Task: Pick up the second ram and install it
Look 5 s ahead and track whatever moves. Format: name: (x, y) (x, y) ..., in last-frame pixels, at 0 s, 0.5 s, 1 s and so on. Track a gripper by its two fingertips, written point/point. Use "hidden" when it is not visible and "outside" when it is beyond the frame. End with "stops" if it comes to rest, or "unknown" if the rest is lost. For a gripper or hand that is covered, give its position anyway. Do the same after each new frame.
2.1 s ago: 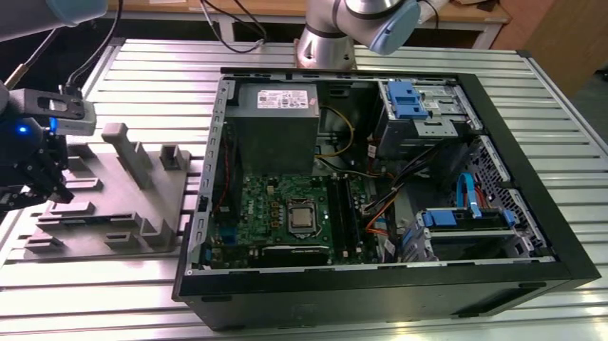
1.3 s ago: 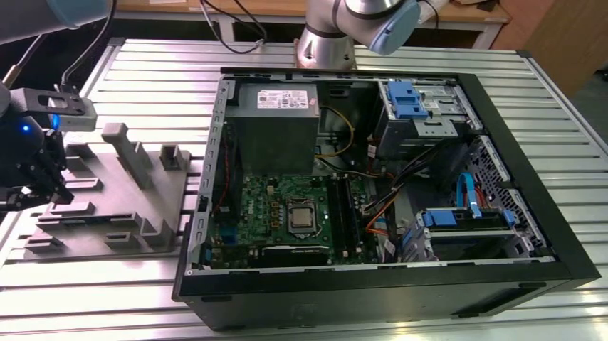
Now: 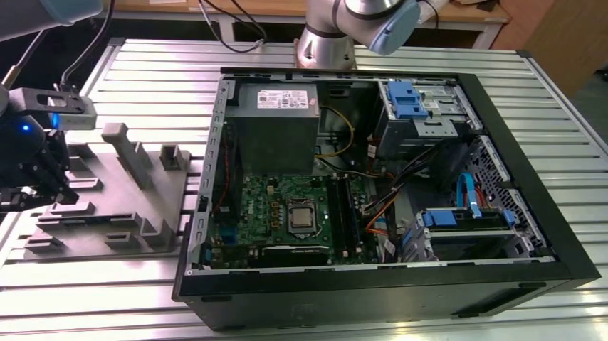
gripper: (71, 202)/(71, 202) (72, 205)/(72, 205) (72, 208)/(72, 208) (72, 211)/(72, 211) (72, 213)/(72, 213) (73, 214)/(73, 214) (74, 215)/(74, 215) (74, 216)/(74, 216) (74, 216)/(74, 216) (75, 214)/(73, 218) (76, 211)/(72, 221)

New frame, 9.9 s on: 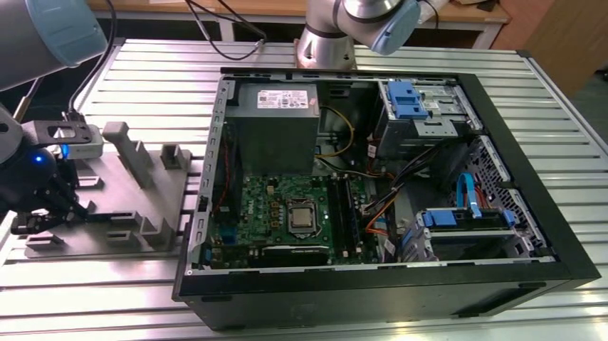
RAM stick: (87, 219) (87, 219) (87, 219) (87, 219) (87, 218) (86, 218) (85, 217) (83, 215) (81, 213) (79, 211) (77, 209)
gripper: (81, 216)/(81, 216) (81, 216)/(81, 216) (81, 216)/(81, 216) (81, 216)/(81, 216) (81, 216)/(81, 216) (81, 216)/(81, 216) (80, 216)/(80, 216) (79, 214)/(79, 214) (77, 212)/(77, 212) (74, 210)/(74, 210) (72, 208)/(72, 208)

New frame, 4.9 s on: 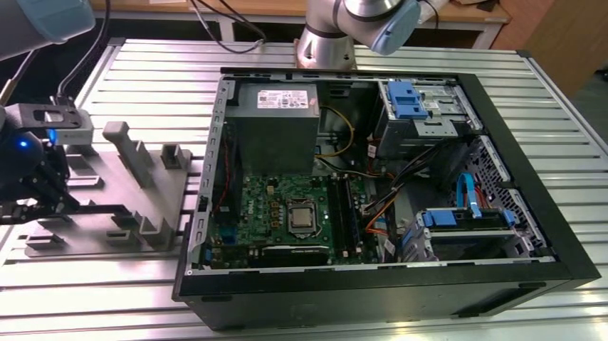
RAM stick: (78, 209) (74, 207) (71, 205) (70, 204) (70, 203) (70, 203) (68, 200) (64, 196) (61, 192) (59, 190) (56, 187)
gripper: (72, 208)/(72, 208) (69, 205)/(69, 205) (66, 202)/(66, 202) (65, 202)/(65, 202) (65, 202)/(65, 202) (65, 201)/(65, 201) (63, 199)/(63, 199) (60, 194)/(60, 194) (56, 190)/(56, 190) (51, 186)/(51, 186) (48, 182)/(48, 182)

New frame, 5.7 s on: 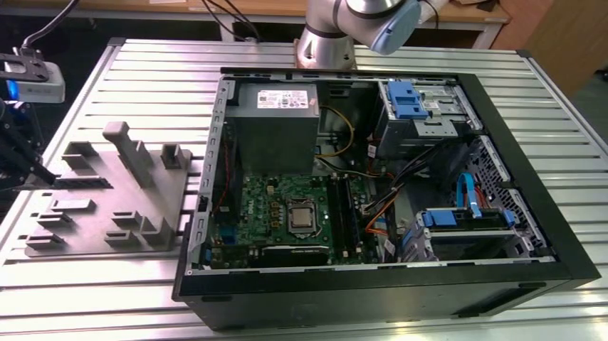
RAM stick: (53, 184) (51, 181) (47, 178) (43, 172) (38, 166) (30, 158) (24, 151) (17, 143) (10, 134) (6, 127) (3, 123)
gripper: (47, 182)/(47, 182) (45, 180)/(45, 180) (40, 175)/(40, 175) (35, 171)/(35, 171) (28, 164)/(28, 164) (20, 156)/(20, 156) (11, 148)/(11, 148) (4, 140)/(4, 140) outside outside outside

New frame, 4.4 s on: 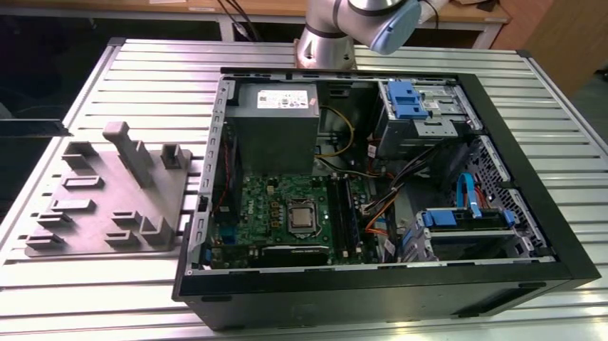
RAM stick: (7, 128) (4, 124) (2, 121) (6, 121) (14, 121) (26, 121) (41, 121) (57, 121) (73, 121) (91, 121) (112, 121)
gripper: outside outside outside outside outside (7, 117)/(7, 117) (23, 117)/(23, 117) (41, 117)/(41, 117) (60, 117)/(60, 117) (80, 117)/(80, 117) (101, 117)/(101, 117)

